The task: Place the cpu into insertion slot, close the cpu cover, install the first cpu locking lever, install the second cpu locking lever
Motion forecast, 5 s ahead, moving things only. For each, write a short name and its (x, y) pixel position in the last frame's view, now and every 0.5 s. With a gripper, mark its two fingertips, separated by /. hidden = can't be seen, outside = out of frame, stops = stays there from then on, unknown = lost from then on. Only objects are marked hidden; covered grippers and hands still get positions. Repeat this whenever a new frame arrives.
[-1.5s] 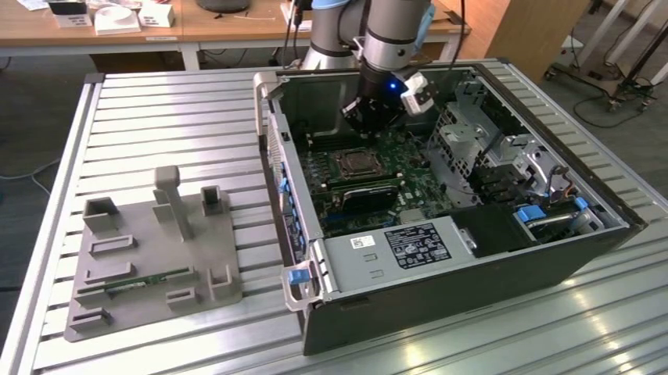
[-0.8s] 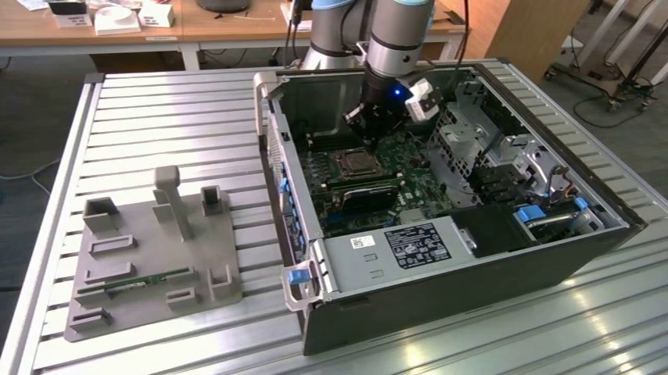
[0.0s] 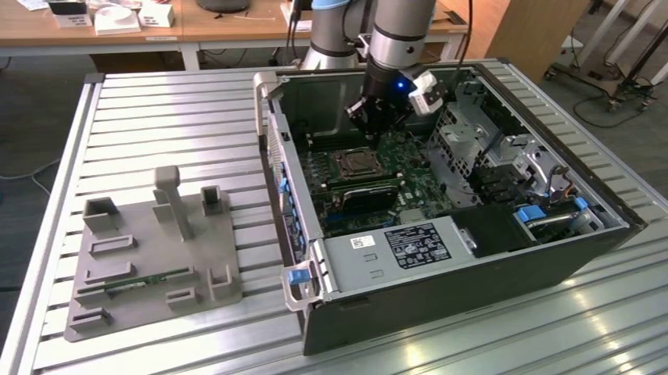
gripper: (373, 146)/(372, 146) (373, 145)/(373, 145) (375, 148)/(374, 148) (377, 152)/(376, 152) (378, 152)/(377, 152) (379, 154)/(379, 154) (382, 159)/(381, 159) (378, 161)/(378, 161) (373, 162)/(372, 162) (367, 163)/(367, 163) (363, 163)/(363, 163)

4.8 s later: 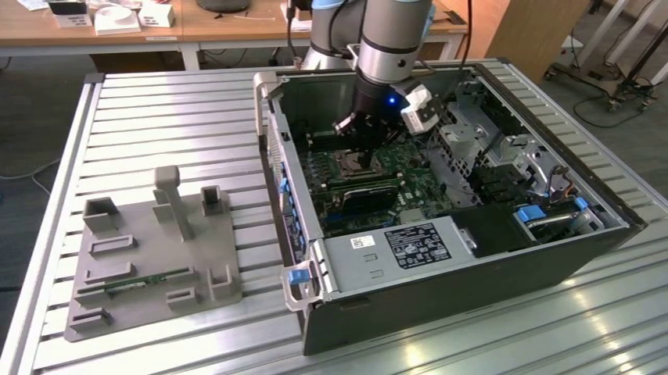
gripper: (364, 163)/(364, 163) (363, 163)/(362, 164) (363, 163)/(362, 164) (363, 163)/(362, 163) (362, 164)/(361, 164) (360, 164)/(360, 164) (358, 165)/(358, 165) (356, 167)/(355, 167) (354, 170)/(353, 170) (352, 173)/(352, 173) (349, 175)/(348, 175)

